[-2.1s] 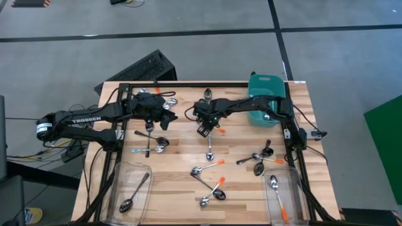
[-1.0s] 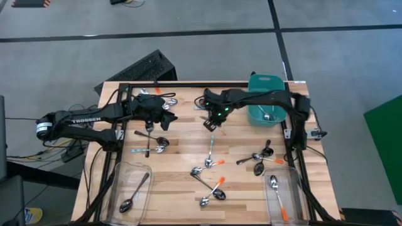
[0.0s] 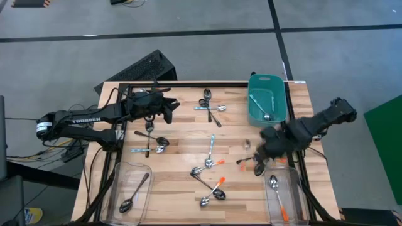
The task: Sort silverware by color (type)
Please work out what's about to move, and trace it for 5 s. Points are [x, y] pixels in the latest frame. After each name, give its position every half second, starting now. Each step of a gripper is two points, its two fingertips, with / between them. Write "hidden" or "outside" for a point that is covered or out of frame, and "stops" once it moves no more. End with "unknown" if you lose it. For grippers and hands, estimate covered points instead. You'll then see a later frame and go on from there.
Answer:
orange-handled spoon: [245, 155] [228, 151] [222, 149] [222, 149] [222, 151] [222, 154] [224, 151] [241, 156] [279, 180] [285, 203] [284, 203]
blue-handled spoon: [210, 153] [210, 152] [209, 151] [209, 151] [206, 151] [202, 152] stops
robot's left gripper: [177, 100]/[180, 103] [175, 91]/[179, 94] [177, 98]/[180, 101] [177, 100]/[180, 103] [176, 102]/[179, 105] [175, 104]/[178, 106] stops
robot's right gripper: [270, 154]/[270, 154] [257, 150]/[261, 149] [224, 143]/[229, 140] [213, 141]/[218, 137] [213, 145]/[217, 140] [216, 147]/[217, 146] [217, 142]/[217, 142] [232, 143]/[232, 142] [271, 160]/[271, 160] [286, 184]/[288, 183] [276, 180]/[284, 176]

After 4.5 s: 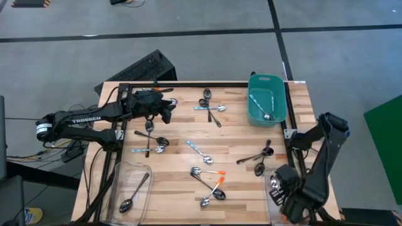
black spoon: [257, 156] [257, 156] [257, 156] [257, 156] [257, 156] [257, 156] [257, 156] [257, 156] [252, 154] [243, 151] [241, 150]
black spoon: [262, 160] [262, 160] [262, 160] [262, 160] [262, 160] [262, 160] [262, 160] [262, 160] [258, 159] [252, 158] [251, 158]
orange-handled spoon: [271, 155] hidden hidden hidden hidden [271, 155] [271, 155] [271, 155] [267, 156] [259, 157] [257, 158]
robot's left gripper: [173, 103]/[176, 106] [173, 104]/[176, 107] [173, 109]/[176, 113] [168, 115]/[171, 119] [172, 123]/[174, 127] [186, 134]/[188, 138] [185, 136]/[187, 139] [185, 135]/[187, 139] [182, 136]/[184, 140] stops
robot's right gripper: [286, 184]/[288, 183] [276, 180]/[284, 176] [253, 158]/[260, 152] [220, 141]/[226, 136] [216, 140]/[221, 136] [232, 143]/[237, 138] [253, 157]/[254, 151] [248, 159]/[248, 153] [250, 161]/[249, 155] [232, 150]/[233, 145] [238, 153]/[238, 145]

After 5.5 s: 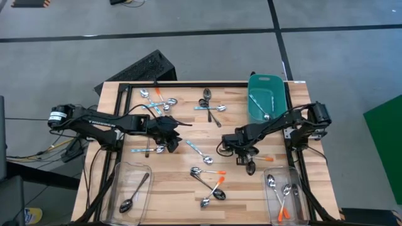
black spoon: [242, 151] [226, 133] [209, 127] [195, 126] [191, 123] [192, 124] [176, 131] [153, 154] [138, 173] [126, 188] [139, 195]
robot's left gripper: [180, 135]/[182, 139] [190, 131]/[192, 135] [197, 120]/[198, 125] [198, 126]/[197, 130] [198, 123]/[197, 127] [198, 125]/[198, 126] [181, 134]/[181, 134] [157, 157]/[157, 157] [141, 176]/[141, 176] [126, 193]/[126, 193] [128, 196]/[131, 199]
robot's right gripper: [238, 150]/[238, 150] [230, 139]/[230, 138] [203, 121]/[203, 120] [193, 125]/[193, 125] [189, 120]/[188, 120] [189, 122]/[188, 120] [192, 110]/[191, 107] [194, 102]/[194, 99] [194, 102]/[194, 100] [195, 109]/[195, 107] [195, 111]/[195, 108]

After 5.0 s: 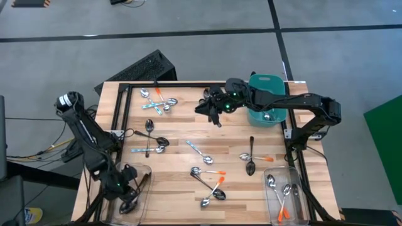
blue-handled spoon: [200, 153] [200, 153] [200, 153] [200, 153] [200, 153] [200, 153] [200, 153] [201, 152] [202, 150] [203, 149] [211, 141]
robot's left gripper: [128, 196]/[131, 199] [144, 177]/[145, 178] [162, 144]/[162, 146] [166, 143]/[167, 145] [171, 131]/[173, 134] [170, 122]/[172, 125] [168, 122]/[169, 126] [163, 123]/[163, 126] stops
robot's right gripper: [195, 111]/[195, 108] [203, 120]/[204, 118] [200, 136]/[201, 133] [198, 132]/[198, 131] [204, 141]/[206, 139] [203, 145]/[206, 143] [199, 150]/[202, 147] [196, 154]/[199, 150] [202, 153]/[202, 152] [204, 147]/[206, 145] [206, 146]/[209, 143]

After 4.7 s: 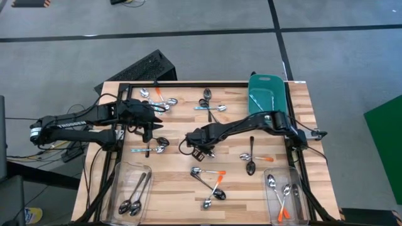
blue-handled spoon: [203, 148] [216, 137] [228, 125] [240, 115] [244, 112] [249, 110] [253, 107] stops
robot's left gripper: [162, 122]/[163, 126] [164, 119]/[165, 123] [166, 115]/[167, 118] [167, 107]/[169, 110] [170, 109]/[173, 111] [170, 109]/[173, 111] [170, 109]/[173, 111] [176, 106]/[178, 107] [176, 103]/[178, 104] [177, 108]/[179, 109] [183, 114]/[184, 116]
robot's right gripper: [204, 148]/[207, 145] [210, 143]/[210, 142] [219, 133]/[220, 133] [248, 113]/[248, 113] [267, 103]/[268, 103] [261, 104]/[269, 101] [244, 111]/[250, 107] [233, 128]/[238, 122] [235, 131]/[240, 125] [232, 133]/[236, 126] [214, 147]/[216, 141]

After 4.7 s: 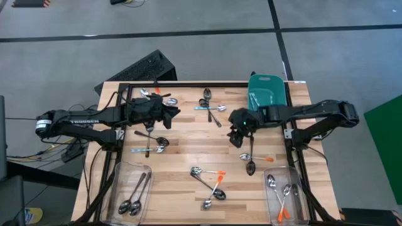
orange-handled spoon: [208, 171] [208, 171] [208, 171] [208, 171] [208, 171] [209, 171] [213, 172] [215, 173] [216, 172] [216, 172] [218, 170]
robot's left gripper: [178, 108]/[180, 110] [183, 125]/[184, 128] [174, 138]/[175, 142] [172, 142]/[173, 146] [171, 142]/[173, 145] [171, 141]/[172, 145] [171, 138]/[173, 142] [177, 140]/[178, 143] stops
robot's right gripper: [227, 136]/[230, 129] [212, 152]/[214, 147] [211, 169]/[212, 163] [210, 171]/[211, 166] [210, 174]/[211, 169] [215, 169]/[215, 169] [224, 162]/[224, 162] [212, 169]/[215, 165] [211, 171]/[213, 166] [215, 174]/[218, 170] [219, 168]/[219, 167]

